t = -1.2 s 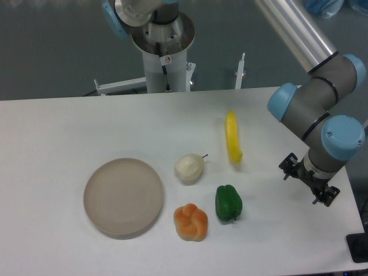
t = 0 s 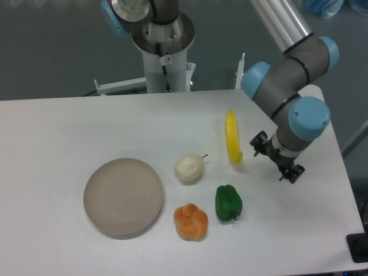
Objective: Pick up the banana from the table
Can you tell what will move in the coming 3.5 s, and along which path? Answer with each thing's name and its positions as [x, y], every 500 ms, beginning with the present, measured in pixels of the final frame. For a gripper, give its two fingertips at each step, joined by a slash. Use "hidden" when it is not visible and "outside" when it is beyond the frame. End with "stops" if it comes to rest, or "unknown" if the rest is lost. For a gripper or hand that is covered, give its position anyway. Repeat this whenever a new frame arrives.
yellow banana: [233, 137] [233, 137] [233, 137] [233, 137] [233, 137] [242, 146] [266, 154] [288, 168]
gripper: [280, 178]/[257, 155] [262, 161]/[240, 140] [252, 157]/[228, 140] [247, 160]/[222, 146] [243, 159]/[221, 147] [236, 156]/[233, 154] [265, 165]/[261, 163] [290, 183]/[289, 182]

